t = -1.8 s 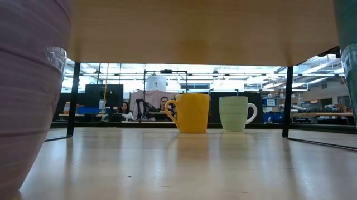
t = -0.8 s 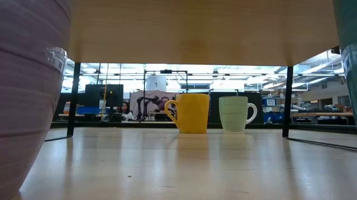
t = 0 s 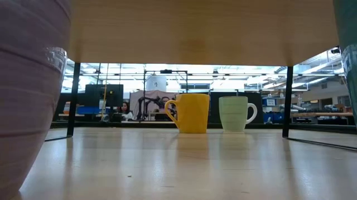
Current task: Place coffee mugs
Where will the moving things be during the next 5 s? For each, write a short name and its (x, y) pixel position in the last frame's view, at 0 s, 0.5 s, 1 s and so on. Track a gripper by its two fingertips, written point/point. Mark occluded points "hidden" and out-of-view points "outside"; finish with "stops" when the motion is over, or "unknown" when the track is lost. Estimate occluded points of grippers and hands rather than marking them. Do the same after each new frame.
yellow mug: (191, 113) (191, 113) (191, 113) (191, 113) (191, 113) (191, 113) (191, 113) (194, 113) (195, 112) (199, 102) (213, 76)
black robot gripper: outside outside outside outside (193, 85)/(191, 81) (193, 92)/(191, 87) (195, 101)/(192, 97) (201, 108)/(199, 105) (203, 108)/(201, 106) (208, 99)/(207, 97) outside

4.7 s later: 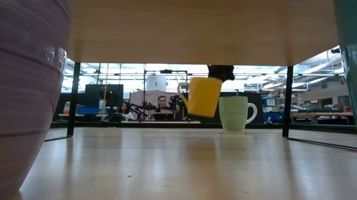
yellow mug: (202, 96) (221, 63) hidden hidden hidden hidden hidden hidden hidden hidden hidden

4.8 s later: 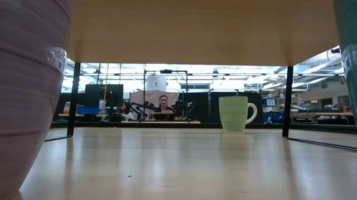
light green mug with white handle: (235, 113) (235, 113) (235, 113) (235, 113) (235, 113) (235, 113) (235, 113) (236, 113) (237, 112) (244, 109) (254, 104)
black robot gripper: outside outside outside outside outside outside (244, 79)/(252, 82) (244, 101)/(252, 102) (245, 108)/(249, 108) (251, 106)/(253, 107) (256, 101)/(258, 101)

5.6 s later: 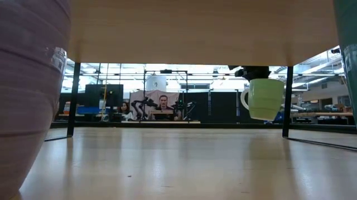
light green mug with white handle: (264, 99) (263, 104) (262, 109) (260, 112) (259, 113) (259, 113) (258, 113) (255, 113) (253, 113) hidden hidden
black robot gripper: (259, 93)/(261, 93) (259, 98)/(261, 98) (259, 102)/(261, 102) (254, 103)/(259, 105) (253, 104)/(257, 105) (257, 104)/(259, 106) (261, 104)/(259, 106) (261, 105)/(259, 106) (261, 105)/(259, 106) outside outside

